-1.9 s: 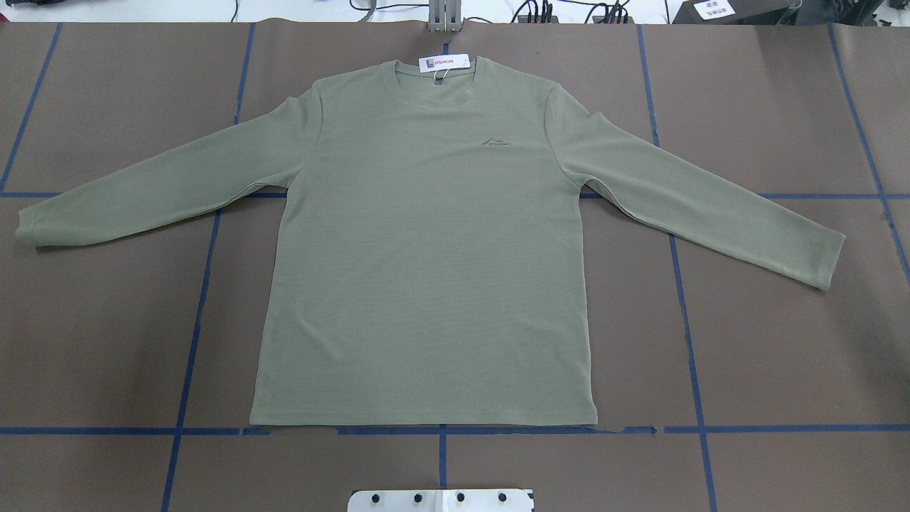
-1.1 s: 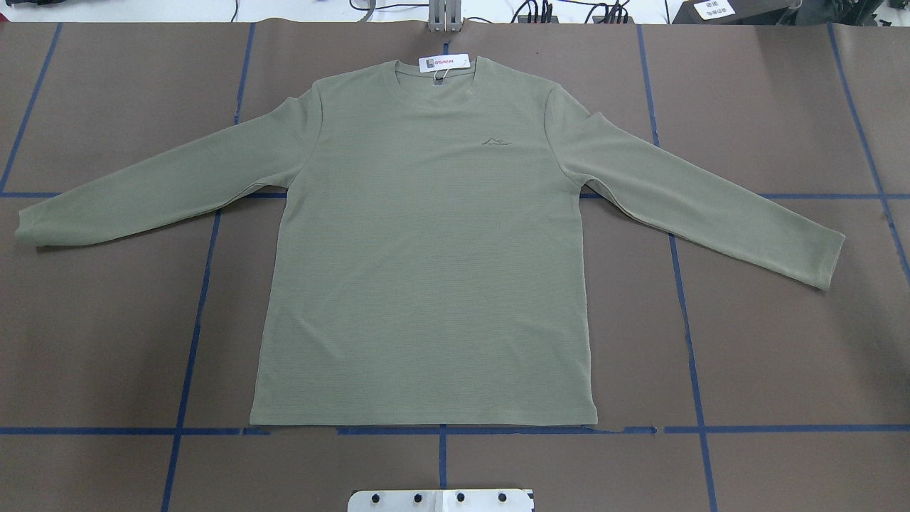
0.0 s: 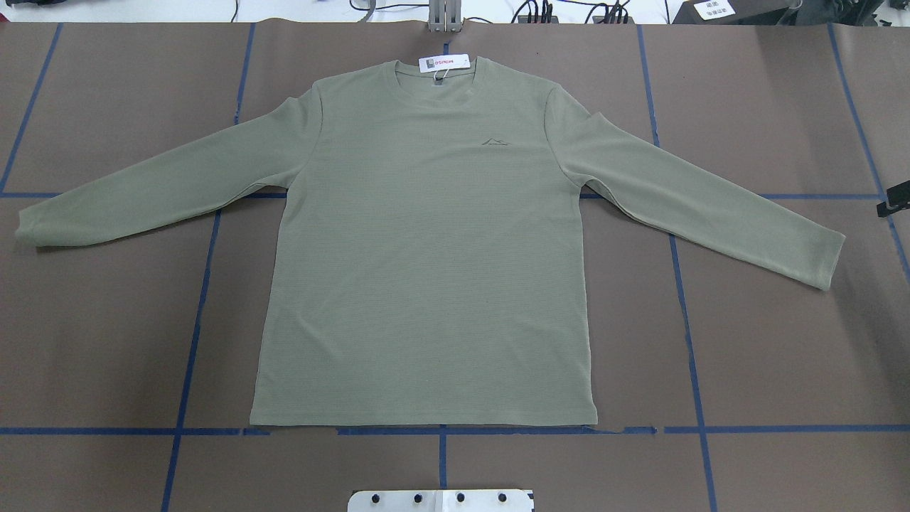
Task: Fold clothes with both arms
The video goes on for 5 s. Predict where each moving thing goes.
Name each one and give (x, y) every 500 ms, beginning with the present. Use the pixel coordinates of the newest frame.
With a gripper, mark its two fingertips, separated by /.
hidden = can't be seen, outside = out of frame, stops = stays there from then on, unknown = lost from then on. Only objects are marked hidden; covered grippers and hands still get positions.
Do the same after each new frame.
green long-sleeve shirt: (428, 238) (428, 238) (428, 238) (428, 238) (422, 237) (416, 236) (409, 236) (395, 237) stops
robot's right gripper: (880, 212)/outside (832, 211)/(875, 224) (816, 218)/(856, 231) (820, 225)/(842, 232) (826, 230)/(826, 230) (753, 204)/(754, 205) (584, 148)/(585, 148) (403, 117)/(404, 117) (322, 144)/(323, 145) (276, 140)/(300, 154) (288, 130)/(339, 164)

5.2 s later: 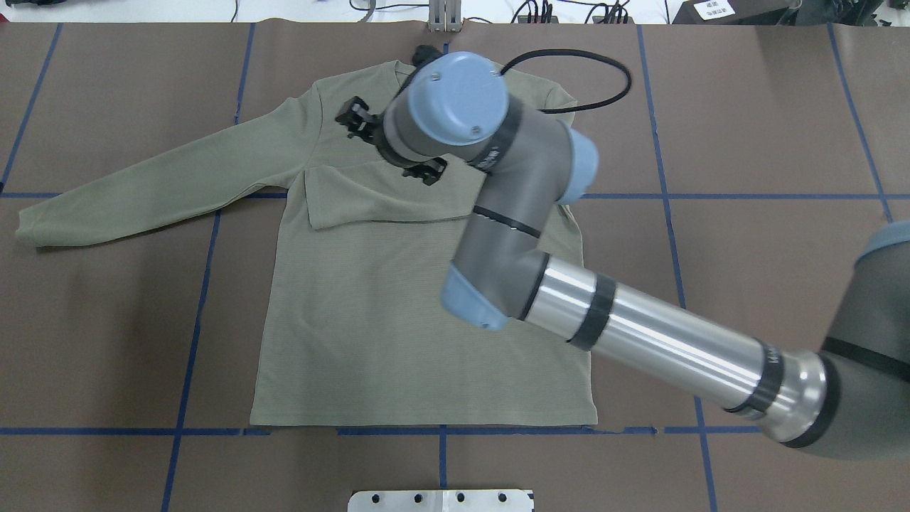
robot's left gripper: outside outside/(39, 194) outside/(34, 192) outside/(37, 193) (8, 204)/(43, 202) (13, 209)/(46, 207) (13, 211)/(46, 209) (13, 214)/(45, 212) (14, 218)/(42, 216) (31, 214)/(32, 214) (69, 185)/(71, 185)
robot's right gripper: (354, 133)/(403, 168) (483, 127)/(529, 164) (503, 130)/(548, 166) (504, 130)/(549, 166) (504, 131)/(549, 167) (503, 133)/(548, 169) (502, 135)/(547, 170) (501, 135)/(546, 171) (501, 135)/(546, 171) (501, 137)/(546, 172) (509, 135)/(553, 171)

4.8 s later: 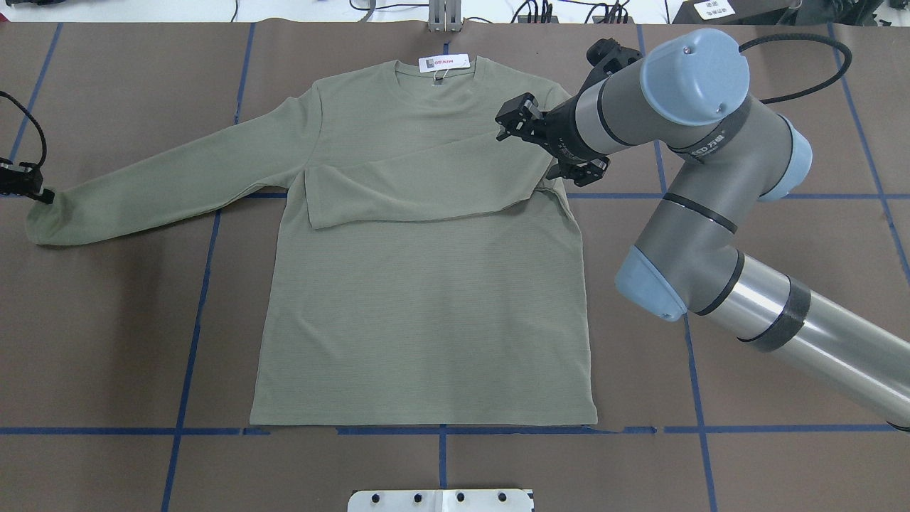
green long-sleeve shirt: (391, 240) (405, 242) (422, 245) (427, 247) stops
robot's left gripper: (50, 199)/(51, 199) (139, 146)/(140, 145) (352, 133)/(353, 132) (530, 152)/(532, 151) (548, 173)/(578, 157) (490, 185)/(538, 159) (379, 214)/(425, 198) (338, 232)/(384, 218) stops
robot's right gripper: (502, 136)/(547, 171) (548, 136)/(594, 170) (656, 136)/(704, 162) (718, 141)/(768, 163) (721, 143)/(772, 165) (680, 170)/(730, 191) (580, 259)/(629, 284) (552, 352)/(599, 383) (560, 379)/(603, 408) (566, 389)/(604, 415) (574, 398)/(601, 417)

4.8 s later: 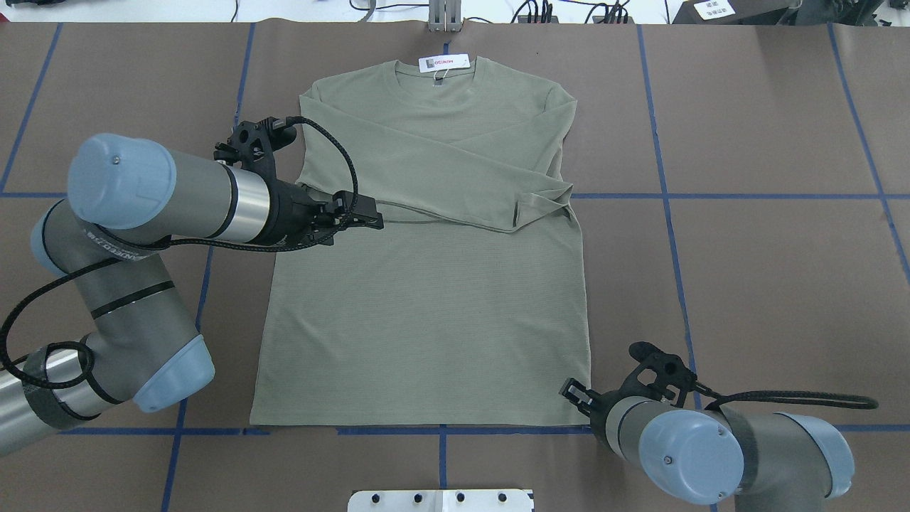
green long-sleeve shirt: (431, 249) (431, 249) (431, 249) (431, 249) (431, 249) (431, 249) (431, 249) (431, 249) (431, 249) (431, 249) (437, 267)
robot's left gripper: (334, 237)/(379, 222) (334, 237)/(379, 222) (300, 263)/(344, 246) (291, 337)/(339, 319) (276, 381)/(324, 361) (248, 398)/(295, 378) (247, 417)/(292, 397) (246, 419)/(283, 404) (247, 419)/(276, 407) (259, 414)/(262, 413) (267, 443)/(268, 442)
robot's right gripper: (570, 393)/(605, 417) (585, 414)/(587, 415) (584, 414)/(586, 415) (588, 409)/(590, 411) (589, 409)/(591, 411) (589, 409)/(591, 410) (589, 408)/(591, 409) (587, 408)/(589, 409) (586, 408)/(588, 409) (587, 408)/(589, 409) (612, 424)/(614, 425)

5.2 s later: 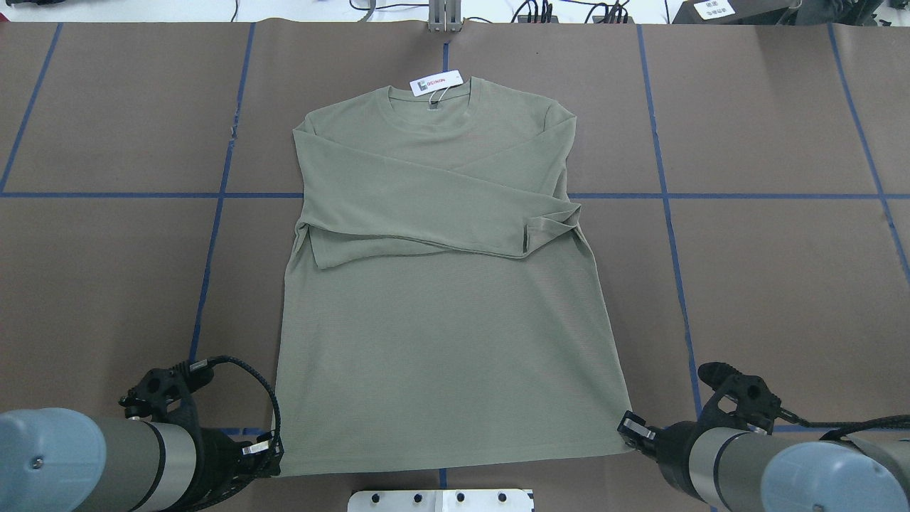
green long-sleeve shirt: (442, 282) (444, 266) (443, 211) (441, 194) (439, 186) (436, 180) stops
robot's left gripper: (273, 462)/(274, 461) (279, 419)/(280, 418) (279, 264)/(280, 263) (278, 173)/(279, 173) (283, 127)/(284, 126) (281, 119)/(282, 118) (277, 118)/(278, 118) (269, 120)/(283, 113) (264, 121)/(291, 107) stops
robot's right gripper: (630, 437)/(632, 438) (645, 371)/(647, 373) (626, 254)/(628, 256) (607, 173)/(608, 173) (589, 134)/(590, 134) (577, 123)/(579, 124) (574, 121)/(576, 121) (563, 111)/(577, 116) (571, 169)/(597, 183) (575, 231)/(602, 254) (570, 240)/(597, 263)

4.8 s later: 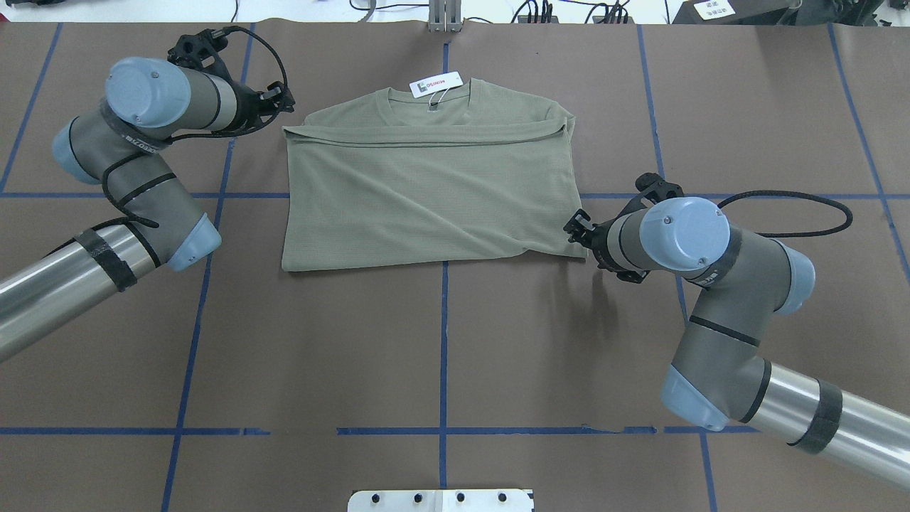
green long-sleeve shirt: (434, 176) (434, 176) (434, 176) (442, 190) (458, 217) (483, 258) (508, 299) (523, 324) stops
robot's left gripper: (263, 121)/(290, 108) (261, 122)/(288, 109) (260, 123)/(287, 109) (258, 124)/(286, 110) (270, 124)/(298, 110) (293, 152)/(324, 133) (318, 199)/(349, 174) (328, 270)/(360, 244) (332, 306)/(364, 282) (330, 310)/(360, 288) (326, 314)/(356, 293)
robot's right gripper: (572, 238)/(600, 262) (568, 242)/(594, 264) (578, 250)/(584, 255) (581, 244)/(582, 244) (599, 338)/(601, 339) (636, 500)/(638, 501) (601, 453)/(652, 486) (580, 303)/(633, 342) (582, 249)/(634, 285) (580, 242)/(632, 276) (576, 240)/(628, 274)

